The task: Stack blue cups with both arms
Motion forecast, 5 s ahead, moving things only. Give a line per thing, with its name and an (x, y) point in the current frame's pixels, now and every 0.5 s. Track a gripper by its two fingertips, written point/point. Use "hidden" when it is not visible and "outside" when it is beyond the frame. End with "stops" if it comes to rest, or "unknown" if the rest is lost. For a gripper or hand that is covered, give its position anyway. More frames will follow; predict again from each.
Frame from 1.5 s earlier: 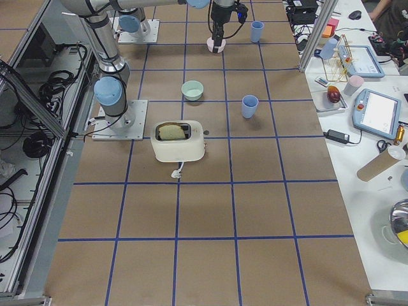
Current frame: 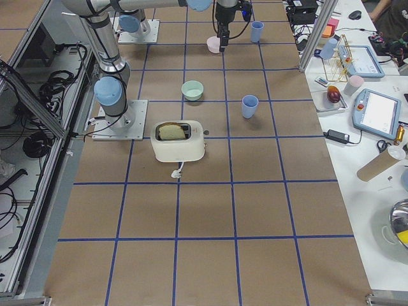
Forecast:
blue cup: (249, 106) (249, 106) (249, 106) (249, 106) (249, 107) (248, 107) (248, 107) (247, 107) (251, 98) (244, 75) (236, 52)
blue cup: (256, 32) (256, 32) hidden hidden hidden hidden (255, 40) hidden hidden hidden (237, 61)
left gripper: (222, 52)/(222, 48) (223, 53)/(224, 49) (232, 64)/(232, 60) (246, 84)/(246, 79) (248, 96)/(249, 91) (251, 108)/(251, 103) (252, 114)/(252, 109) (249, 112)/(249, 108) (252, 103)/(252, 99) (244, 79)/(244, 75) (237, 55)/(237, 52)
right gripper: outside (256, 17)/(256, 13) outside outside outside outside (251, 47)/(251, 43) (238, 59)/(238, 56) (237, 60)/(237, 56) outside outside

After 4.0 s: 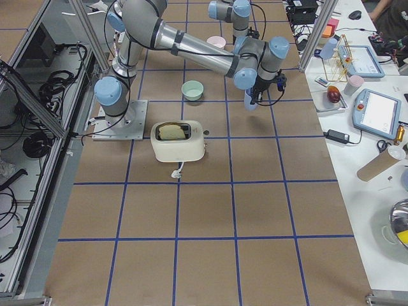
blue cup: (251, 99) (244, 77) (237, 54) (235, 45) (235, 45) (235, 44) (235, 47) (236, 52) stops
left gripper: (252, 105)/(252, 101) (245, 81)/(245, 77) (237, 57)/(237, 53) (234, 49)/(234, 45) (234, 48)/(234, 45) (234, 48)/(234, 44) (235, 49)/(235, 45) (236, 51)/(236, 47) (236, 54)/(236, 50) (231, 57)/(232, 53) (227, 58)/(227, 54)

